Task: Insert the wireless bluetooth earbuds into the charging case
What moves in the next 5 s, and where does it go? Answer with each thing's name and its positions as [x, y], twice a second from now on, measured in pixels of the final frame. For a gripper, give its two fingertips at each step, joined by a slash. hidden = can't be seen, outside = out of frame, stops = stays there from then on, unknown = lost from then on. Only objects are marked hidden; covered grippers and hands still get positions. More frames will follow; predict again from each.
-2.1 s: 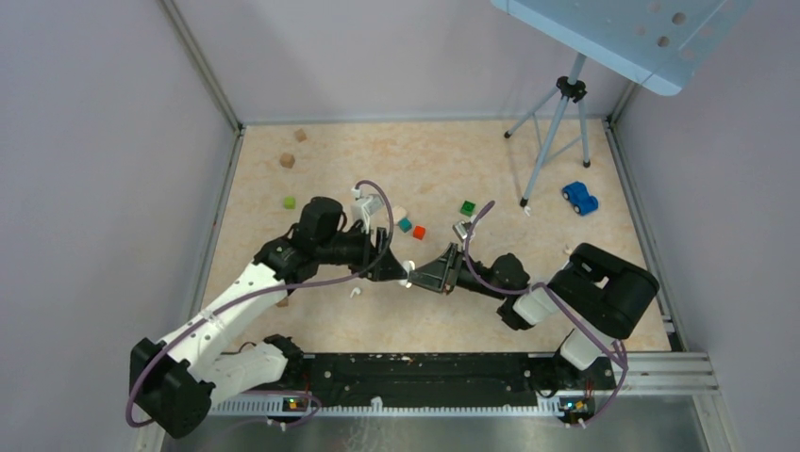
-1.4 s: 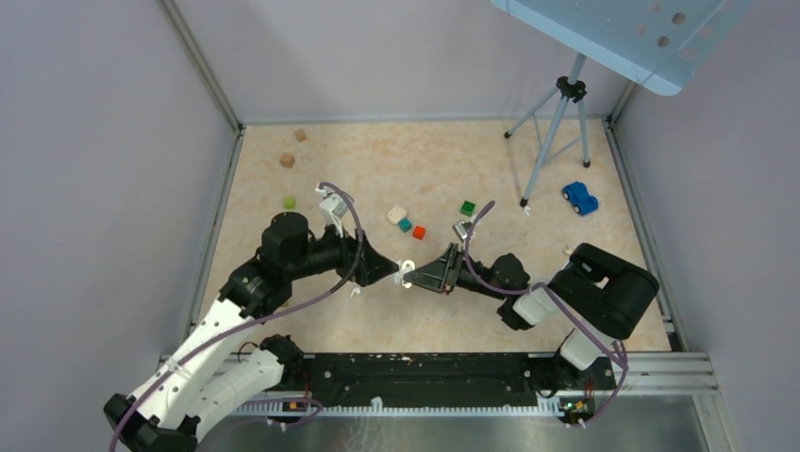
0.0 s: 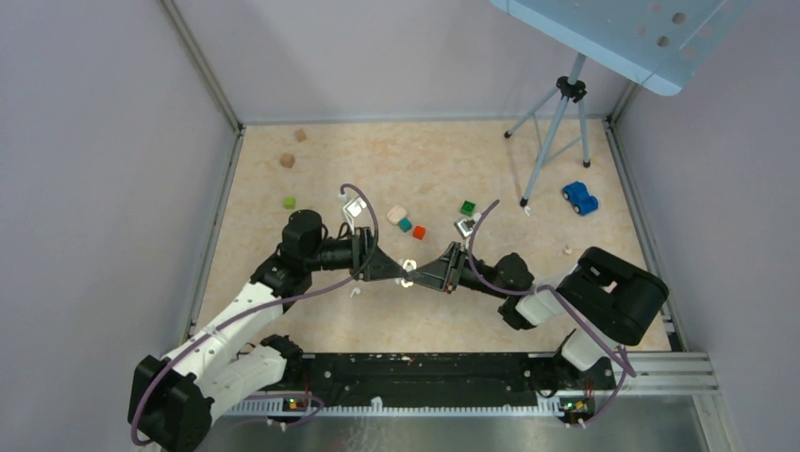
robot's left gripper: [401, 269]/[406, 270] [401, 268]/[405, 269] [390, 266]/[402, 270] [388, 272]/[402, 276] [392, 275]/[405, 278] [384, 272]/[399, 275] [378, 258]/[395, 263] [388, 269]/[403, 273] [397, 273]/[407, 275] stops

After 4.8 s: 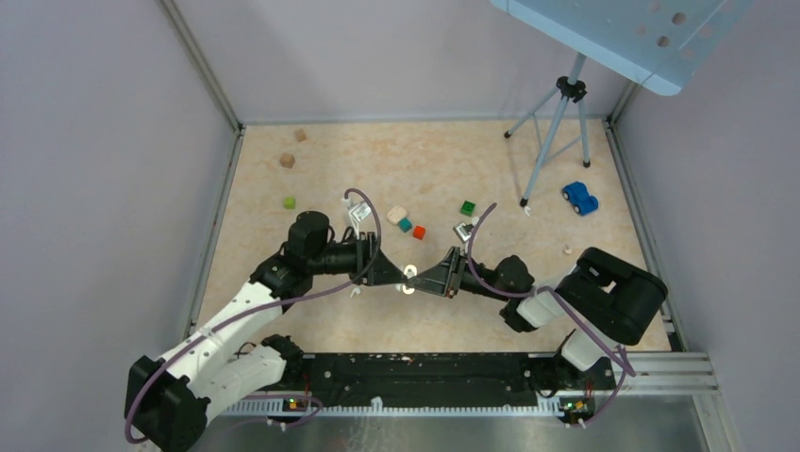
white charging case: [406, 278] [406, 278] [408, 278] [408, 278] [407, 278] [405, 278] [396, 273] [385, 267] [363, 256] [349, 253] [355, 254]
robot's left gripper: [399, 276]/[407, 277] [399, 275]/[405, 276] [396, 277]/[405, 279] [397, 277]/[404, 278] [399, 278]/[404, 278] [399, 278]/[403, 278] [389, 274]/[393, 274] [379, 271]/[383, 270] [362, 256]/[366, 254] [339, 257]/[343, 254] [348, 257]/[351, 254]
robot's right gripper: [406, 280]/[406, 281] [406, 280]/[406, 280] [406, 280]/[406, 280] [406, 280]/[406, 281] [406, 281]/[406, 281] [406, 281]/[406, 282] [418, 278]/[418, 282] [461, 238]/[479, 242] [469, 253]/[498, 253] [416, 265]/[444, 259] [498, 216]/[527, 224]

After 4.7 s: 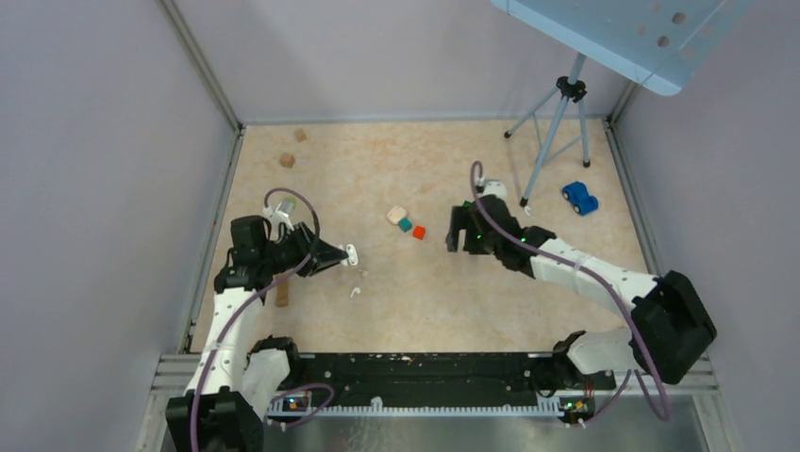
white charging case: [350, 255] [359, 254] [367, 253] [372, 252] [371, 250] [371, 249] [371, 247] [374, 244] [378, 244] [378, 249] [378, 252]
white earbud: [526, 211] hidden hidden hidden hidden hidden hidden hidden hidden [464, 288] hidden
robot's left gripper: [343, 257]/[346, 254] [361, 262]/[365, 259] [366, 252]/[370, 250] [367, 251]/[370, 249] [366, 250]/[370, 248] [366, 250]/[370, 247] [365, 243]/[369, 242] [367, 244]/[371, 243] [372, 247]/[376, 246] stops
robot's right gripper: [449, 239]/[478, 239] [507, 220]/[530, 226] [509, 205]/[527, 209] [514, 205]/[532, 209] [509, 207]/[526, 210] [513, 209]/[521, 211] [515, 216]/[519, 216] [503, 235]/[507, 236] [463, 282]/[466, 282] [458, 283]/[468, 283] [450, 284]/[464, 282]

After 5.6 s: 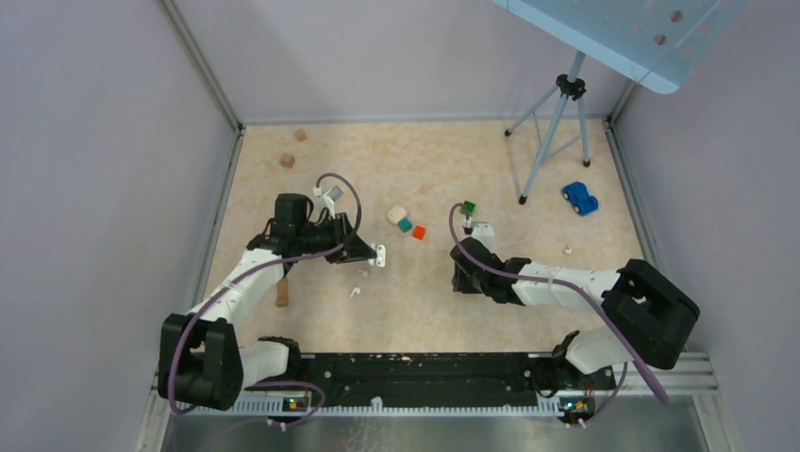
white charging case: [378, 256] [380, 256] [393, 253] [404, 250] [393, 246] [371, 237] [352, 228] [334, 218] stops
white earbud: hidden hidden hidden [405, 253] [384, 274] [365, 292] hidden hidden hidden hidden [374, 287]
robot's left gripper: [372, 255]/[376, 254] [372, 257]/[376, 255] [395, 255]/[399, 253] [398, 250]/[401, 248] [400, 249]/[402, 247] [363, 238]/[366, 234] [331, 219]/[334, 215] [324, 220]/[328, 215] stops
robot's right gripper: [454, 281]/[462, 281] [456, 282]/[460, 282] [427, 258]/[430, 258] [405, 250]/[406, 250] [407, 251]/[407, 251] [427, 264]/[432, 265] [375, 294]/[389, 290] [362, 293]/[374, 292] [361, 293]/[369, 294] [362, 294]/[365, 295] [388, 283]/[394, 285]

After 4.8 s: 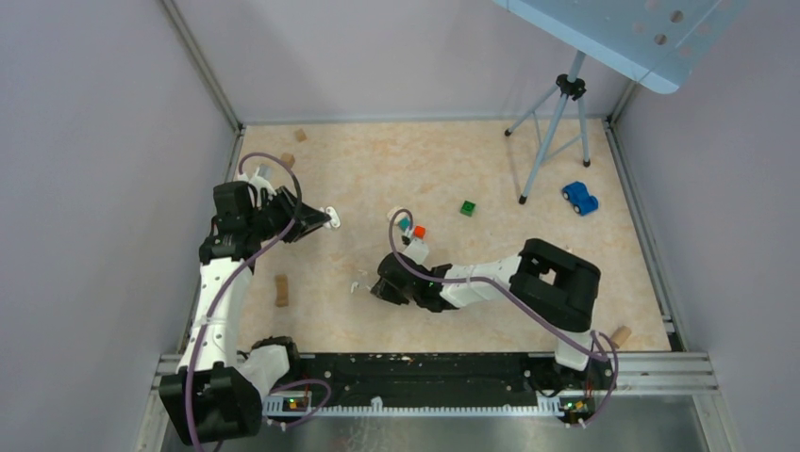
white charging case: [331, 217] [333, 219] [334, 220] [334, 220] [334, 220] [334, 220] [349, 240] stops
white earbud: [370, 288] [378, 286] [385, 283] [383, 283] [382, 283] [384, 279] [386, 277] [386, 277] hidden hidden hidden
robot's left gripper: [324, 220]/[328, 216] [325, 221]/[329, 217] [326, 222]/[330, 218] [327, 222]/[330, 218] [327, 222]/[330, 218] [327, 222]/[331, 218] [343, 241]/[347, 237] stops
robot's right gripper: [374, 290]/[377, 291] [401, 281]/[411, 283] [394, 283]/[405, 285] [383, 281]/[392, 285] [385, 281]/[389, 283] [387, 280]/[387, 280] [411, 284]/[411, 284] [393, 277]/[402, 277] [387, 275]/[394, 275] [381, 271]/[387, 271] [384, 270]/[388, 270]

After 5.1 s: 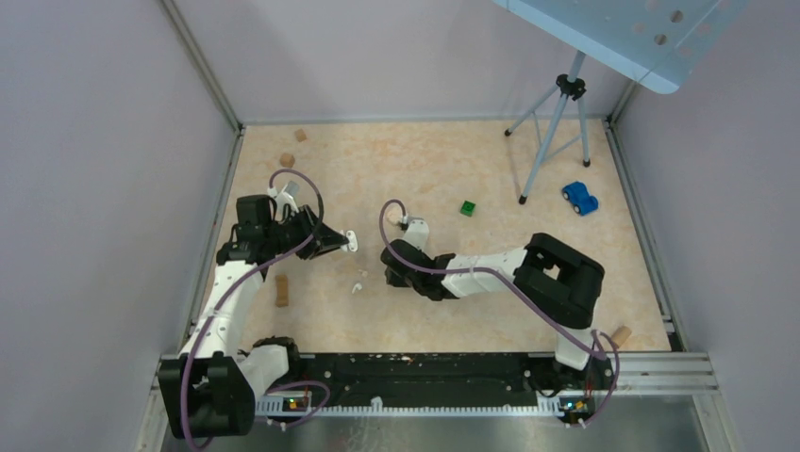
white charging case: [350, 241] [350, 241] [350, 241] [350, 241] [350, 241] [349, 240] [371, 252] [383, 259] stops
robot's left gripper: [343, 243]/[347, 239] [343, 243]/[347, 240] [342, 242]/[346, 239] [342, 243]/[346, 240] [342, 243]/[346, 239] [342, 242]/[346, 238] [354, 246]/[358, 243] [385, 261]/[389, 258] stops
robot's right gripper: [389, 271]/[393, 271] [434, 270]/[438, 270] [438, 276]/[450, 272] [438, 272]/[450, 271] [443, 276]/[455, 279] [446, 275]/[451, 277] [446, 273]/[450, 274] [426, 256]/[430, 256] [400, 256]/[405, 256] [403, 256]/[407, 255] [393, 258]/[397, 258]

